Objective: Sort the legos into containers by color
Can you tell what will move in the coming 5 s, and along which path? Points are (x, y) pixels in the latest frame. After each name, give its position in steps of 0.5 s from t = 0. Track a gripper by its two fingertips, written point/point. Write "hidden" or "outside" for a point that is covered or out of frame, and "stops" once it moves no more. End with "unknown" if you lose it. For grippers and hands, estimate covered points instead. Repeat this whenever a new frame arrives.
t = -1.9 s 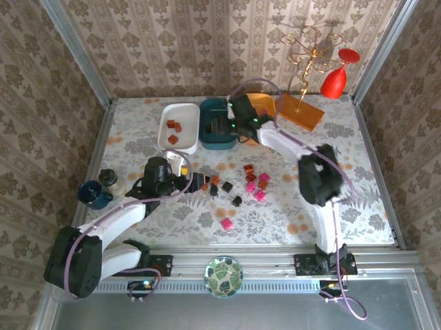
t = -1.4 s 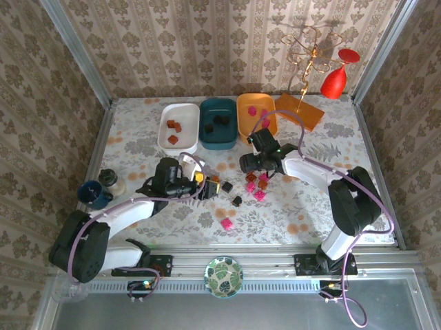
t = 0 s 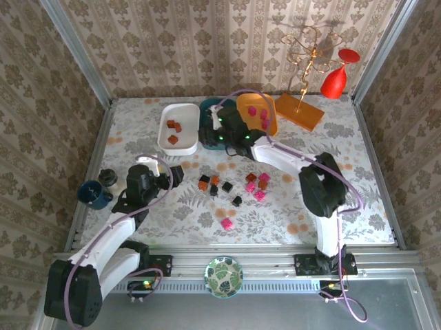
black lego brick: (205, 179) (205, 179) (205, 179) hidden hidden hidden hidden hidden hidden hidden (225, 132)
robot's left gripper: (161, 167)/(179, 166) (152, 169)/(171, 166) (168, 174)/(186, 173) (194, 173)/(208, 176) (196, 175)/(209, 179) (198, 175)/(210, 179) (202, 175)/(208, 177) (206, 143)/(213, 145) (215, 121)/(224, 123) (198, 131)/(214, 133) (182, 169)/(199, 172)
robot's right gripper: (202, 134)/(208, 132) (179, 125)/(187, 124) (194, 127)/(207, 123) (242, 166)/(258, 160) (250, 166)/(266, 160) (251, 165)/(267, 160) (249, 167)/(265, 162) (240, 171)/(258, 162) (241, 171)/(261, 163) (244, 183)/(263, 176) (234, 216)/(250, 204)

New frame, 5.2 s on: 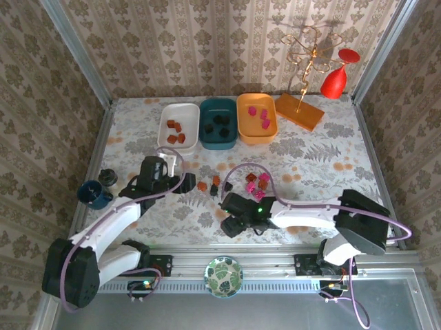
pink lego brick: (260, 195) (260, 195) (260, 195) (260, 195) (260, 195) (260, 195) hidden hidden hidden (260, 169) hidden
robot's left gripper: (176, 175)/(194, 177) (176, 189)/(192, 190) (176, 191)/(192, 192) (193, 181)/(206, 184) (203, 167)/(217, 171) (209, 166)/(223, 171) (220, 174)/(230, 183) (219, 174)/(229, 182) (216, 171)/(228, 179) (213, 171)/(225, 179) (204, 167)/(219, 174)
robot's right gripper: (227, 226)/(240, 214) (222, 225)/(232, 217) (223, 220)/(230, 215) (241, 160)/(247, 159) (248, 120)/(256, 121) (247, 133)/(264, 132) (259, 199)/(280, 193) (252, 200)/(269, 193) (252, 199)/(260, 195) (257, 169)/(263, 168) (247, 124)/(254, 124)

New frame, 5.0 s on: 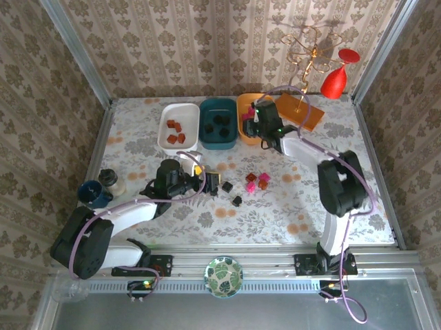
brown lego brick: (263, 184) (263, 184) (263, 184) (263, 184) hidden hidden hidden hidden hidden hidden (191, 140)
robot's left gripper: (205, 167)/(219, 174) (209, 163)/(224, 172) (205, 156)/(224, 165) (199, 165)/(216, 172) (200, 166)/(216, 172) (200, 165)/(216, 172) (189, 164)/(207, 169) (164, 164)/(182, 161) (150, 167)/(170, 162) (161, 169)/(180, 165) (186, 180)/(204, 184)
robot's right gripper: (247, 124)/(254, 124) (250, 119)/(259, 119) (253, 138)/(269, 137) (261, 185)/(278, 182) (258, 186)/(272, 185) (260, 183)/(268, 183) (251, 168)/(259, 168) (202, 147)/(209, 147) (182, 130)/(189, 129) (187, 119)/(199, 118) (226, 158)/(243, 152)

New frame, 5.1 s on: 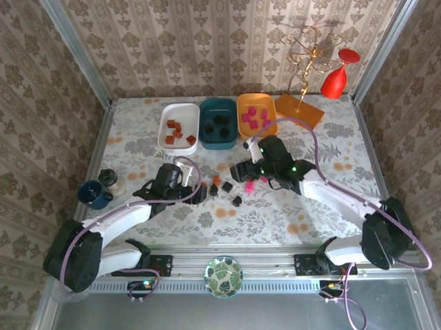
brown lego brick: (202, 186) (202, 186) hidden hidden hidden hidden hidden hidden (192, 129) stops
robot's left gripper: (188, 184)/(205, 189) (193, 187)/(206, 191) (198, 184)/(206, 187) (202, 181)/(209, 183) (192, 160)/(199, 162) (177, 133)/(183, 133) (181, 124)/(188, 123) (180, 121)/(192, 120) (183, 135)/(197, 135) (202, 187)/(215, 191) (210, 192)/(220, 196)
robot's right gripper: (233, 169)/(250, 161) (235, 189)/(250, 177) (236, 191)/(251, 179) (236, 191)/(250, 179) (236, 190)/(250, 177) (238, 186)/(253, 173) (231, 165)/(250, 154) (220, 149)/(239, 140) (230, 171)/(250, 165) (240, 184)/(259, 174) (246, 188)/(264, 177)

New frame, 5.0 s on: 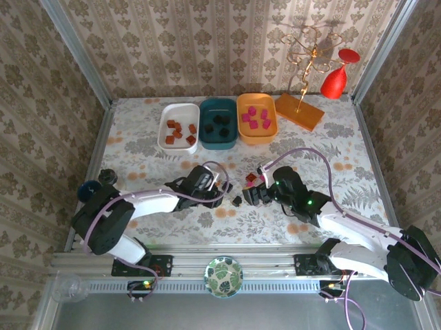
robot's left gripper: (210, 192)/(220, 196) (214, 187)/(220, 189) (201, 174)/(207, 176) (204, 128)/(209, 129) (208, 114)/(214, 115) (212, 111)/(219, 112) (209, 115)/(221, 117) (187, 149)/(201, 151) (175, 167)/(191, 170) (172, 168)/(187, 169) (173, 165)/(188, 166)
robot's right gripper: (246, 188)/(264, 177) (246, 189)/(264, 177) (246, 189)/(264, 177) (238, 176)/(257, 165) (239, 180)/(258, 168) (239, 182)/(258, 170) (241, 180)/(261, 169) (235, 195)/(252, 184) (232, 205)/(242, 195) (232, 206)/(237, 199) (227, 160)/(233, 156)

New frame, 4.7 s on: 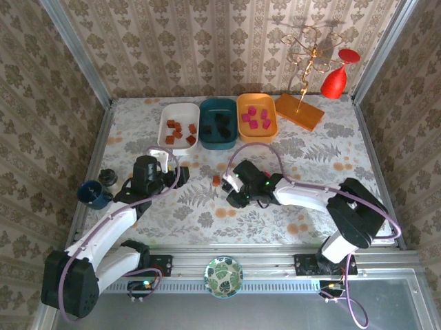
brown lego brick: (216, 180) (216, 180) (216, 180) (216, 180) (216, 180) hidden hidden hidden hidden (185, 130) (185, 130)
robot's left gripper: (171, 167)/(186, 168) (175, 165)/(190, 166) (173, 166)/(189, 167) (176, 169)/(192, 171) (194, 176)/(209, 179) (208, 174)/(222, 178) (213, 177)/(221, 179) (200, 167)/(206, 168) (177, 128)/(182, 127) (177, 122)/(189, 121) (178, 148)/(192, 148)
robot's right gripper: (231, 198)/(236, 193) (223, 138)/(230, 136) (210, 125)/(219, 125) (215, 131)/(230, 129) (247, 174)/(264, 168) (242, 185)/(259, 175) (242, 183)/(258, 172) (241, 182)/(258, 171) (236, 183)/(253, 172) (244, 178)/(264, 169) (227, 185)/(246, 173)

